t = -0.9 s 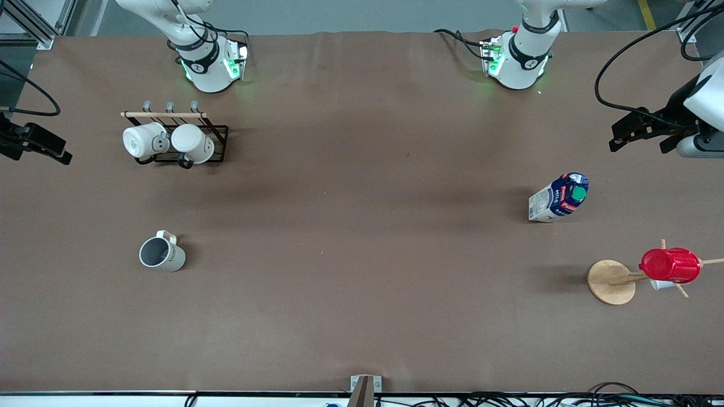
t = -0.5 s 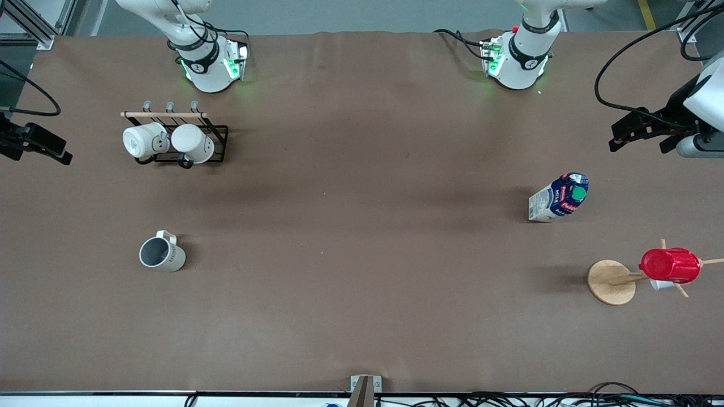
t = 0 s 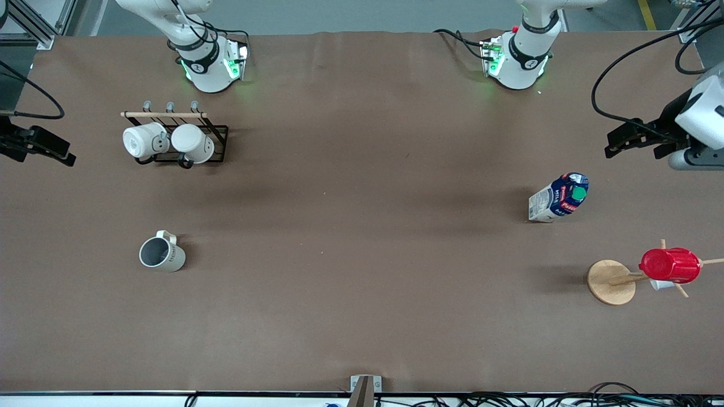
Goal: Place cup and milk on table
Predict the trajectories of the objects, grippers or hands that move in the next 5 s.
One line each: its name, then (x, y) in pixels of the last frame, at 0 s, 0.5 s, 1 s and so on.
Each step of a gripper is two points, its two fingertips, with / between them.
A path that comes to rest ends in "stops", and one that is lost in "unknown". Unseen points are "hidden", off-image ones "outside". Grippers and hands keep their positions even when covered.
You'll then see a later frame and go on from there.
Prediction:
grey mug: (162, 252) (162, 252) (162, 252) (162, 252) (164, 252) (190, 242) (263, 216) (322, 195) (338, 193) (355, 190) (358, 190)
blue and white milk carton: (558, 198) (558, 198) (558, 198) (558, 198) (558, 198) (560, 199) (566, 204) (560, 206) (515, 200) (471, 194) (427, 192)
robot's left gripper: (608, 155)/(653, 156) (588, 183)/(628, 183) (573, 190)/(610, 191) (566, 193)/(601, 195) (561, 194)/(595, 196) (557, 193)/(589, 196) (566, 197)/(577, 198) (576, 200)/(580, 200) (546, 191)/(548, 191) (470, 180)/(471, 180) (418, 181)/(418, 181)
robot's right gripper: (25, 157)/(70, 161) (65, 209)/(106, 210) (118, 241)/(151, 241) (131, 247)/(161, 246) (147, 251)/(157, 251) (155, 246)/(157, 246) (230, 223)/(231, 223) (324, 184)/(325, 184) (342, 187)/(344, 188) (345, 185)/(346, 186) (334, 183)/(354, 190)

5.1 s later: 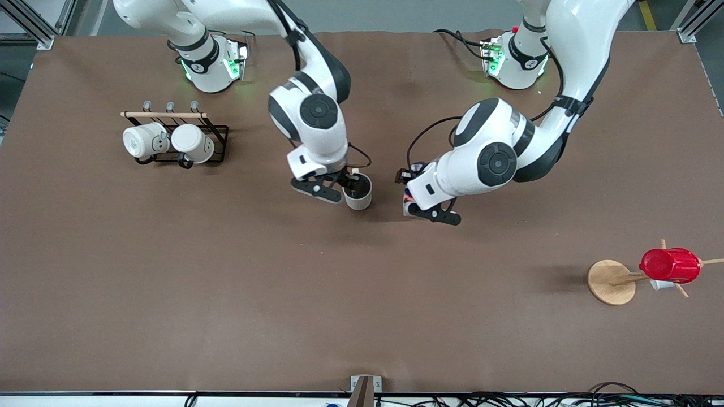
blue and white milk carton: (415, 192) (387, 196) (389, 193) (389, 191) (387, 189) stops
robot's left gripper: (410, 184)/(410, 184) (381, 185)/(381, 185) (386, 182)/(386, 182) (384, 180)/(384, 180) (383, 178)/(383, 178) (381, 177)/(384, 178) (380, 176)/(390, 180) (377, 173)/(400, 180) (385, 173)/(418, 182) (487, 179)/(526, 184) (582, 157)/(627, 162)
robot's right gripper: (321, 182)/(347, 191) (195, 189)/(232, 198) (84, 172)/(126, 174) (2, 140)/(54, 141) (2, 151)/(51, 155) stops

